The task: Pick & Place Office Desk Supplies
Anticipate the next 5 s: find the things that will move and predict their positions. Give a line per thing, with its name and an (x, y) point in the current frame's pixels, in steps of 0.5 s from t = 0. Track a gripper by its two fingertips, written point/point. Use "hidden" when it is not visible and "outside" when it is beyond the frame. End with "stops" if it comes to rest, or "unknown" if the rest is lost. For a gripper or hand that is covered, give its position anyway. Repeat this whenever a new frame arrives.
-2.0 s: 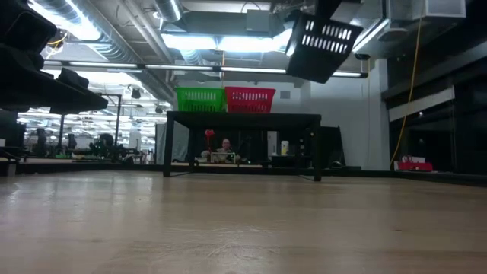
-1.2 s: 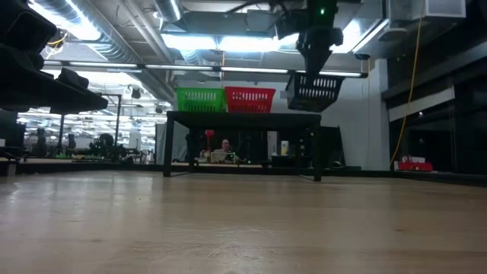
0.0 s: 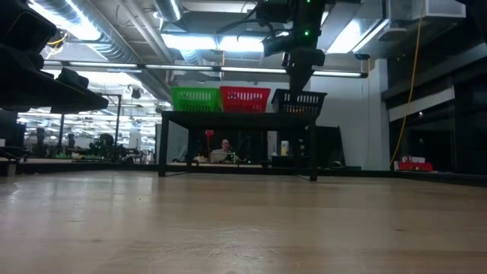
robot's left gripper: (103, 107)/(82, 104) (103, 107)/(82, 104) (103, 107)/(82, 104) (103, 107)/(81, 104) (102, 107)/(81, 104) (101, 107)/(79, 104) (101, 108)/(78, 103) (88, 63)/(51, 46) outside outside outside
robot's right gripper: (290, 103)/(290, 102) (286, 94)/(286, 94) (287, 97)/(287, 97) (283, 100)/(283, 100) (284, 99)/(284, 99) (286, 99)/(286, 97) (286, 87)/(285, 86) outside/(289, 9) outside outside outside

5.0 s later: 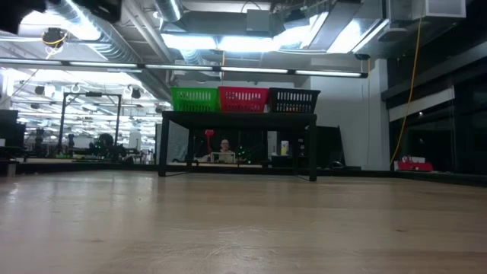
robot's left gripper: outside outside (119, 31)/(90, 16) (108, 39)/(83, 24) (103, 40)/(77, 24) (99, 38)/(70, 22) (104, 46)/(77, 32) (104, 42)/(78, 28) (109, 43)/(84, 31) (111, 48)/(87, 34) (111, 48)/(87, 34)
robot's right gripper: outside outside outside outside outside outside outside outside outside outside/(449, 57) outside/(449, 57)

